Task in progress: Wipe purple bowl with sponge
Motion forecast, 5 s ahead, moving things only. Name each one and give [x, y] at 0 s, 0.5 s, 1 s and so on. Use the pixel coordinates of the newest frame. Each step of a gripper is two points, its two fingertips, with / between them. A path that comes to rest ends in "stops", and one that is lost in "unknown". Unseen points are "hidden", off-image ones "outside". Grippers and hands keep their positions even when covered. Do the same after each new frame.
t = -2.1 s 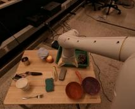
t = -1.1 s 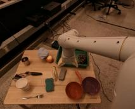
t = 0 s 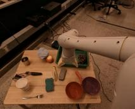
robot's right gripper: [60, 67]/[75, 66] [60, 67]/[75, 66] [53, 66]/[69, 64] [44, 66]/[59, 63] [44, 66]/[58, 63] [41, 71]/[56, 66] [36, 79]/[51, 73] [38, 83]/[53, 78] [40, 84]/[55, 79] [40, 84]/[55, 79] [41, 85]/[56, 80]

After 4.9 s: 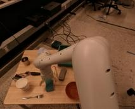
green sponge: [50, 85] [50, 85] [50, 85] [50, 85] [49, 83] [48, 81] [49, 77] [50, 77] [50, 77] [49, 77] [48, 77]
robot's right gripper: [41, 85]/[55, 80] [43, 86]/[57, 81] [43, 86]/[57, 82] [45, 85]/[52, 82] [46, 83]/[47, 82] [45, 81]/[46, 80] [48, 76]/[49, 75] [50, 75]/[51, 75] [50, 76]/[51, 75] [46, 77]/[52, 75] [45, 77]/[51, 76]

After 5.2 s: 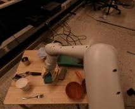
green sponge: [48, 77] [48, 77] [48, 78] [48, 78] [48, 78] [46, 79] [46, 80] [45, 80] stops
robot's right gripper: [44, 77]/[50, 76] [44, 78]/[50, 76] [44, 78]/[50, 76] [42, 78]/[51, 76] [41, 78]/[51, 76] [41, 79]/[50, 76] [40, 79]/[53, 75] [40, 80]/[53, 76] [35, 85]/[49, 81] [36, 87]/[50, 83] [37, 86]/[51, 82]

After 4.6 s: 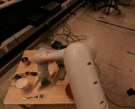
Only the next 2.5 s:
green sponge: [46, 81] [46, 81] [46, 81] [45, 81] [43, 77] [52, 71]
robot's right gripper: [36, 87]/[50, 83] [37, 86]/[51, 82] [39, 84]/[51, 82] [43, 84]/[45, 83] [43, 80]/[44, 80] [53, 73]/[54, 72]

